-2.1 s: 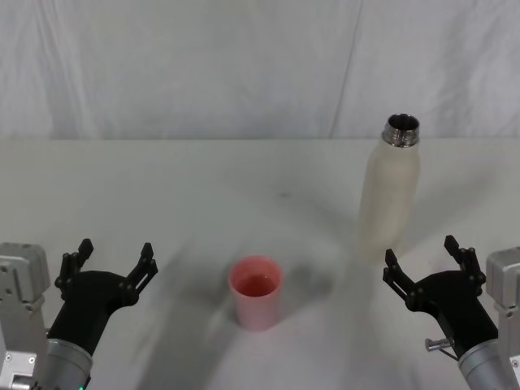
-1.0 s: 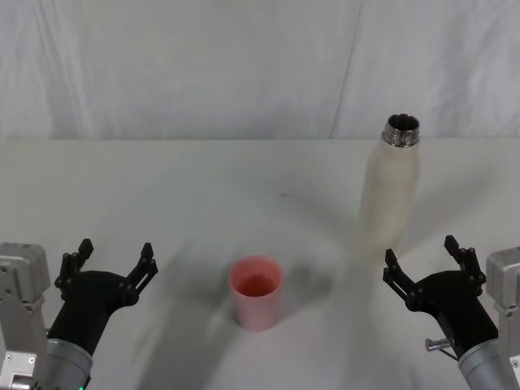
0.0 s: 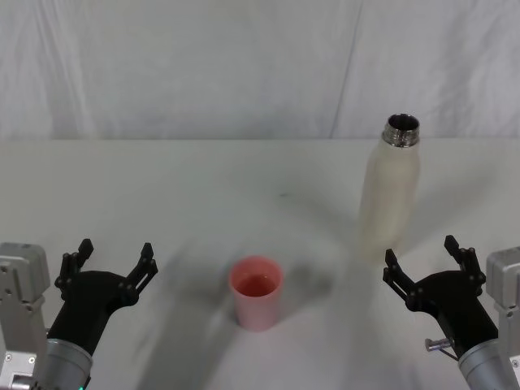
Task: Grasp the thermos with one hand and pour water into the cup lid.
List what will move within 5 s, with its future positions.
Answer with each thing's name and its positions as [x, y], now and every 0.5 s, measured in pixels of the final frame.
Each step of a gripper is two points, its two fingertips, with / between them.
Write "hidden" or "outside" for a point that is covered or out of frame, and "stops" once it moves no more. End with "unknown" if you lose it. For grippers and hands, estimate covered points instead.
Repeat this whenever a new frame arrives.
robot's right gripper: [389, 248]/[446, 237] [389, 248]/[446, 237] [389, 248]/[446, 237] [390, 248]/[446, 237] [386, 242]/[441, 230] [380, 229]/[432, 216] [373, 223]/[423, 209] [366, 226]/[414, 213] [367, 233]/[415, 222] [367, 229]/[414, 218] [366, 218]/[413, 208]

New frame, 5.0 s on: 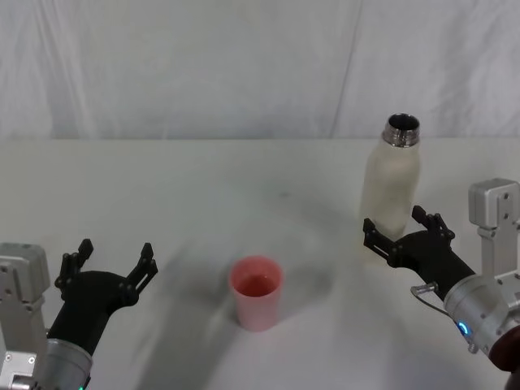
cream thermos bottle: [389, 192] [389, 191] [389, 191] [388, 191] [388, 191] [388, 191] [388, 191] [388, 191] [388, 186] [396, 175] [405, 175]
robot's right gripper: [366, 218]/[413, 208] [361, 212]/[407, 202] [362, 208]/[408, 200] [361, 205]/[406, 197] [356, 202]/[401, 195] [358, 202]/[401, 195] [358, 202]/[401, 195] [358, 202]/[401, 195] [357, 199]/[400, 191] [365, 188]/[409, 178] [375, 193]/[422, 178]

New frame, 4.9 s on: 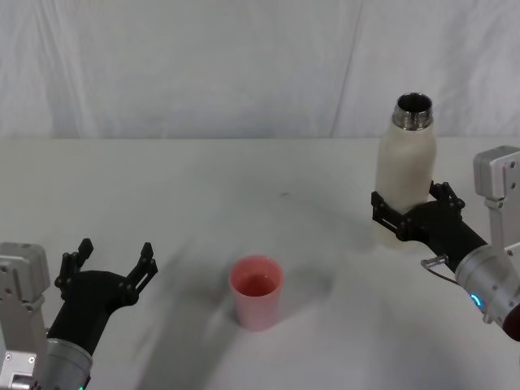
cream thermos bottle: [405, 174] [407, 181] [401, 192] [390, 206] [378, 216] [369, 224] [367, 228] [363, 226] [358, 223] [353, 220] [343, 218]
robot's right gripper: [374, 191]/[419, 177] [380, 201]/[428, 180] [377, 212]/[424, 183] [375, 223]/[420, 188] [365, 236]/[408, 199] [361, 241]/[398, 201] [359, 240]/[391, 199] [357, 240]/[385, 199] [352, 234]/[375, 193] [351, 230]/[370, 188] [342, 228]/[360, 187]

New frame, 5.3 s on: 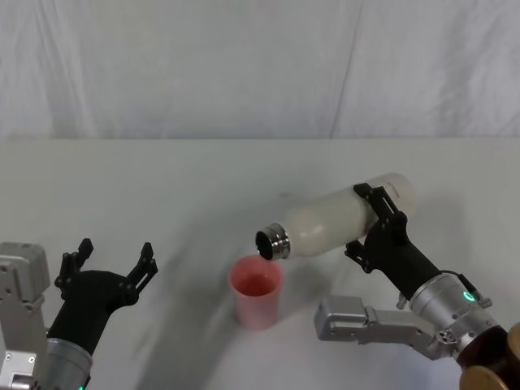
cream thermos bottle: [338, 217] [336, 214] [333, 214] [333, 213] [333, 211] [335, 209] stops
robot's right gripper: [338, 227]/[356, 186] [336, 222]/[352, 182] [334, 222]/[349, 182] [334, 222]/[348, 182] [336, 219]/[349, 179] [337, 217]/[350, 177] [339, 214]/[353, 174] [340, 210]/[354, 170] [340, 213]/[354, 173] stops

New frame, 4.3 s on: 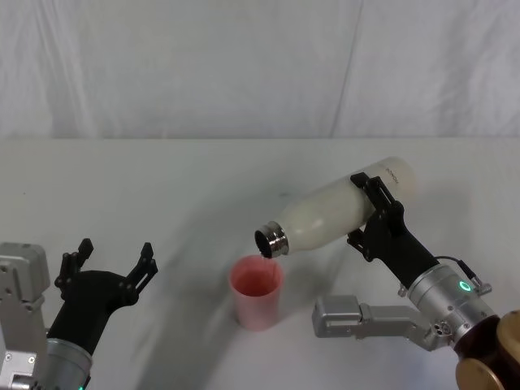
cream thermos bottle: [337, 207] [337, 207] [338, 207] [338, 206] [337, 206] [337, 207] [339, 207] [348, 199] [357, 190] [378, 186] [399, 183]
robot's right gripper: [339, 215]/[353, 175] [340, 216]/[353, 177] [340, 215]/[353, 176] [340, 214]/[354, 175] [340, 214]/[353, 174] [339, 215]/[352, 176] [338, 217]/[353, 177] [338, 216]/[361, 174] [347, 206]/[382, 165] [367, 195]/[413, 164] [385, 192]/[434, 169]

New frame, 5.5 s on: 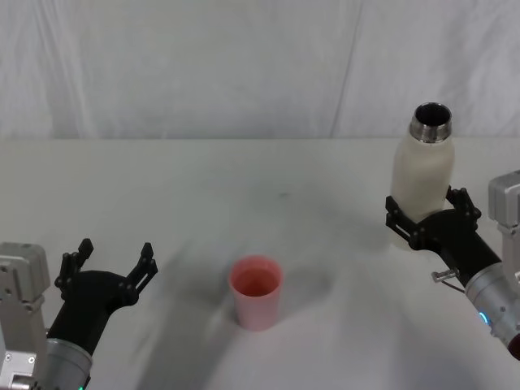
cream thermos bottle: [421, 179] [414, 183] [403, 187] [392, 191] [383, 194] stops
robot's right gripper: [389, 195]/[438, 180] [383, 199]/[429, 189] [368, 200]/[412, 189] [358, 205]/[400, 194] [352, 207]/[394, 197] [353, 207]/[395, 197] [353, 207]/[397, 196] [355, 209]/[399, 197] [359, 212]/[404, 201] [358, 216]/[402, 205] [366, 219]/[411, 207]

